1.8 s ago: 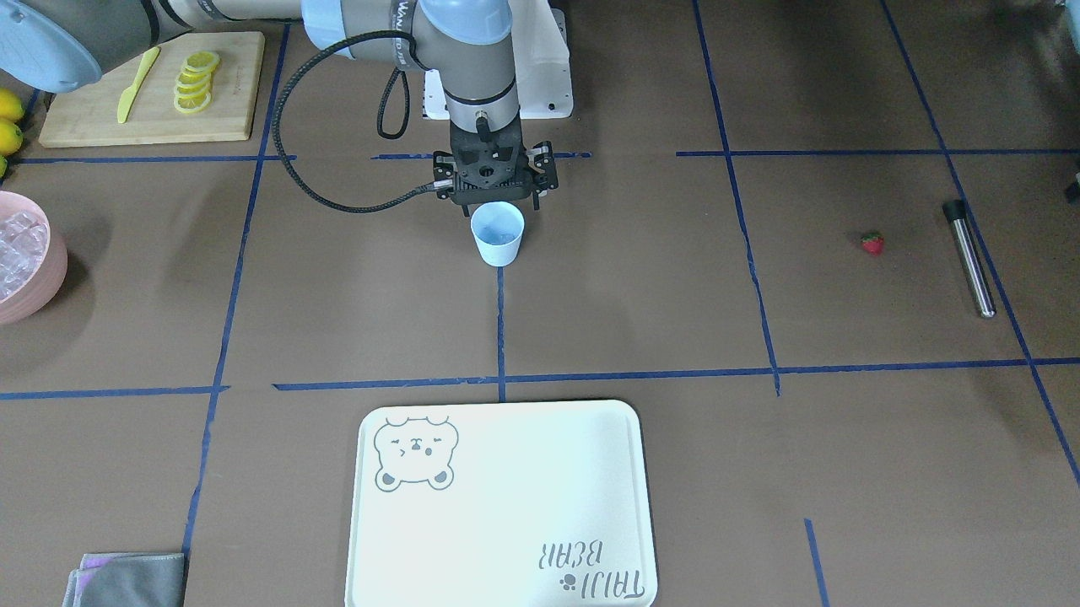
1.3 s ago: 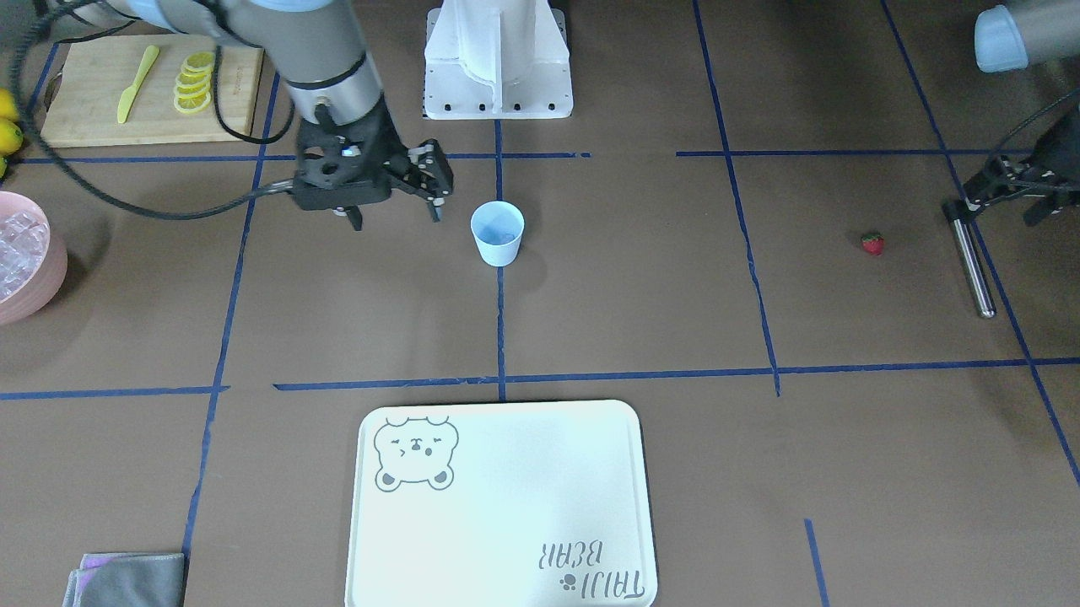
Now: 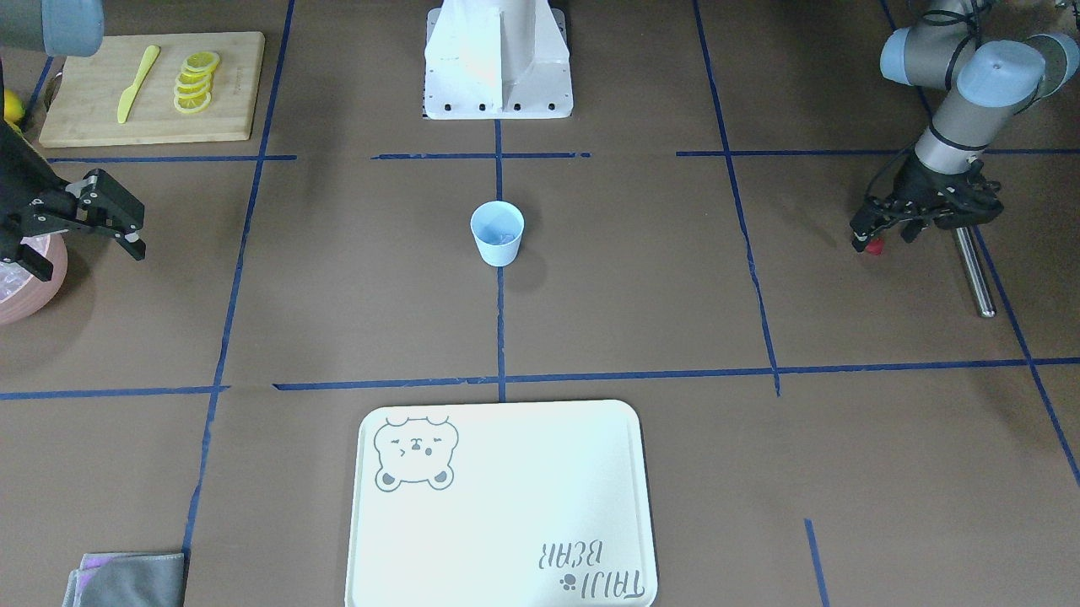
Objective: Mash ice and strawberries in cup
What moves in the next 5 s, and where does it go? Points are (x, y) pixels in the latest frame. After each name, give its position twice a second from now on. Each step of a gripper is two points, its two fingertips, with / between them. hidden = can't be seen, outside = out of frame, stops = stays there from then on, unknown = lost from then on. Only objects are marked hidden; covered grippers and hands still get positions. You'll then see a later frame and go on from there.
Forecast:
red strawberry: (872, 243) (873, 243) (874, 243) (873, 241) (826, 231) (703, 210) (581, 189) (529, 198) (495, 213) (491, 225) (489, 231)
robot's left gripper: (900, 242)/(855, 250) (894, 243)/(853, 251) (889, 246)/(855, 251) (879, 248)/(863, 251) (860, 233)/(843, 236) (767, 226)/(748, 230) (589, 188)/(569, 192) (516, 208)/(496, 212) (501, 214)/(482, 218) (504, 213)/(480, 218) (525, 210)/(470, 221)
robot's right gripper: (141, 255)/(54, 274) (139, 255)/(53, 274) (140, 251)/(53, 270) (139, 250)/(53, 269) (121, 250)/(35, 268) (20, 244)/outside outside outside stops

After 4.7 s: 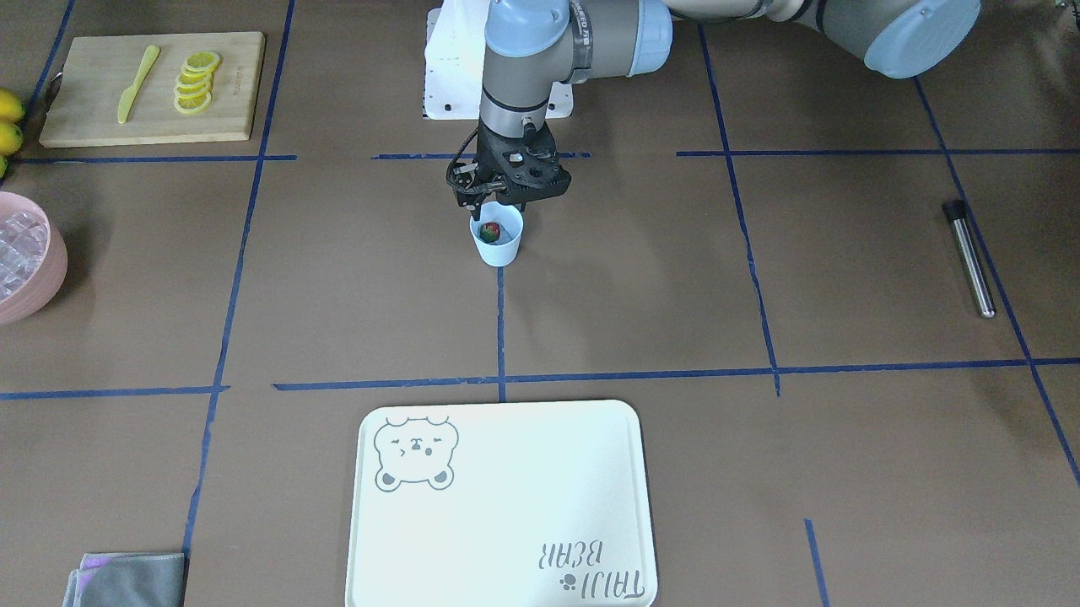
robot's left gripper: (512, 211)/(474, 219) (549, 217)/(490, 227) (654, 219)/(592, 222) (784, 224)/(719, 221) (913, 227)/(846, 223) (971, 251)/(911, 246) (1005, 266)/(948, 264) (1012, 275)/(957, 275) (1014, 283)/(960, 284) stops

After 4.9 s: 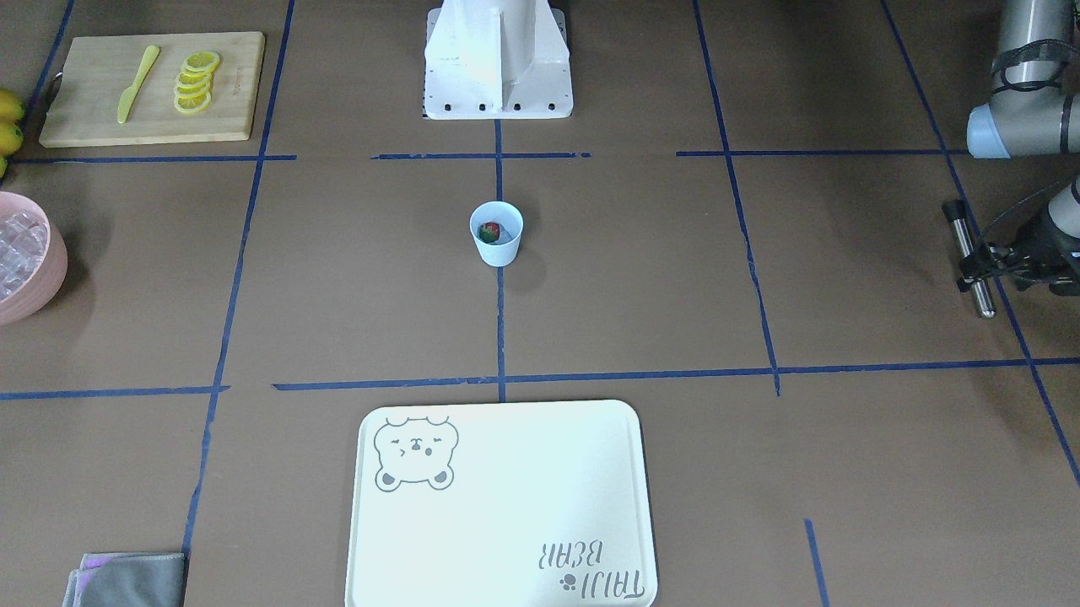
steel muddler with black tip: (969, 258) (969, 258) (969, 258) (969, 258) (969, 258) (969, 258) (963, 257) (957, 257) (943, 261) (919, 270) (896, 279)
robot's left gripper: (1011, 289)/(958, 289) (1007, 287)/(955, 287) (1006, 287)/(954, 287) (1005, 287)/(953, 287) (1004, 287)/(953, 287) (997, 289)/(956, 289) (983, 290)/(965, 290) (978, 291)/(962, 291) (963, 292)/(947, 289) (961, 317)/(941, 310) (925, 320)/(899, 308)

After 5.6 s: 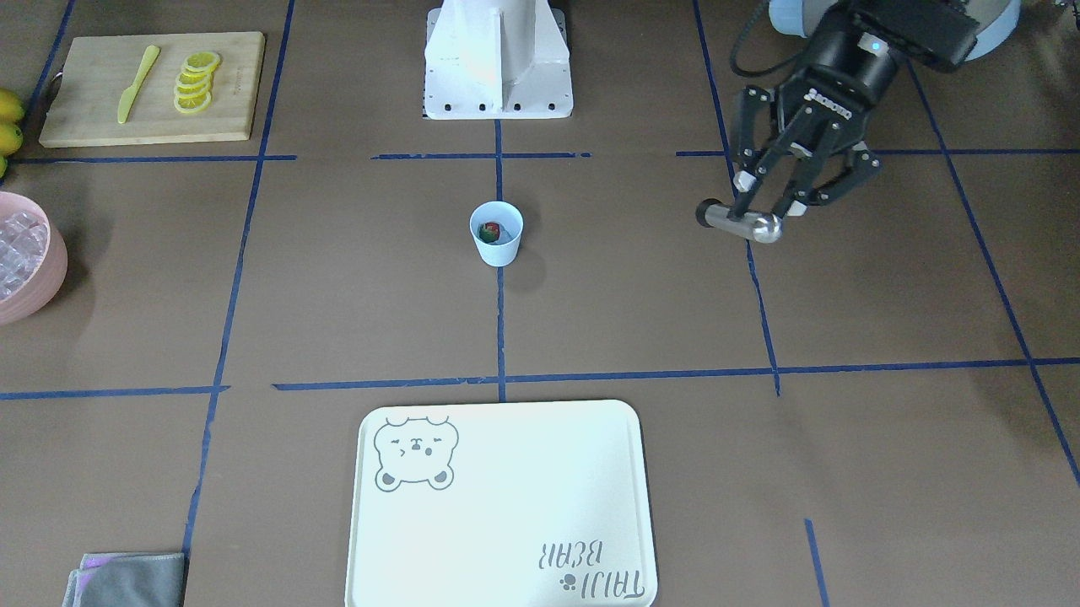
steel muddler with black tip: (739, 221) (642, 191) (548, 163) (529, 178) (511, 193) (502, 200) (501, 201) (500, 205) (499, 210) stops
robot's left gripper: (767, 245)/(740, 231) (658, 189)/(635, 170) (561, 170)/(541, 153) (525, 190)/(505, 174) (516, 206)/(497, 192) (510, 204)/(492, 190) (508, 206)/(490, 193) (507, 209)/(489, 195) (507, 216)/(489, 203) (509, 222)/(491, 209) (510, 225)/(492, 212)

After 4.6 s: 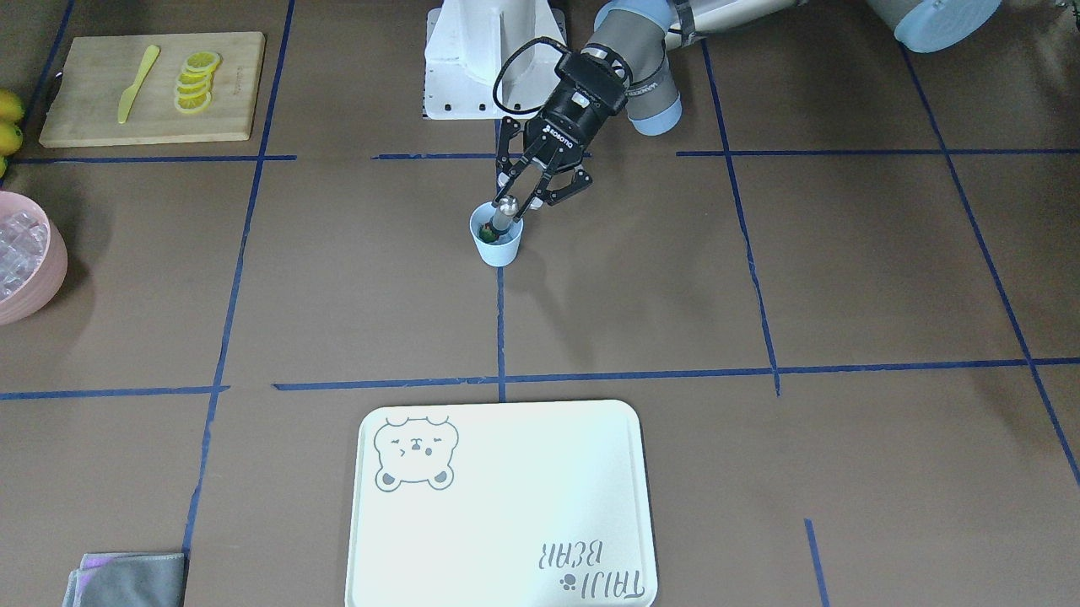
steel muddler with black tip: (499, 217) (498, 213) (511, 216) (555, 233) (658, 239) (792, 239) (912, 240) (941, 241) (971, 243) (974, 249) (974, 255)
robot's left gripper: (509, 223)/(491, 210) (509, 224)/(491, 212) (504, 204)/(485, 190) (537, 210)/(516, 192) (683, 312)/(662, 299) (857, 309)/(841, 305) (934, 274)/(922, 275) (967, 269)/(952, 268) (982, 276)/(967, 275) (989, 278)/(973, 277) (1010, 282)/(978, 281)

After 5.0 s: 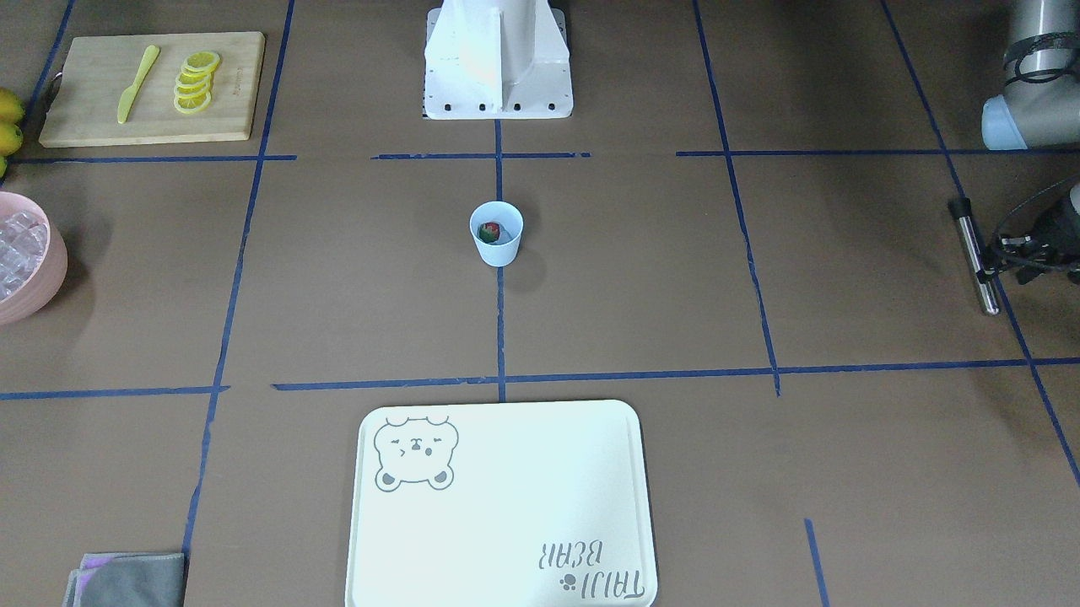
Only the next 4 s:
robot's left gripper: (1012, 282)/(978, 281) (1025, 280)/(971, 278) (1062, 266)/(1006, 258) outside outside stops

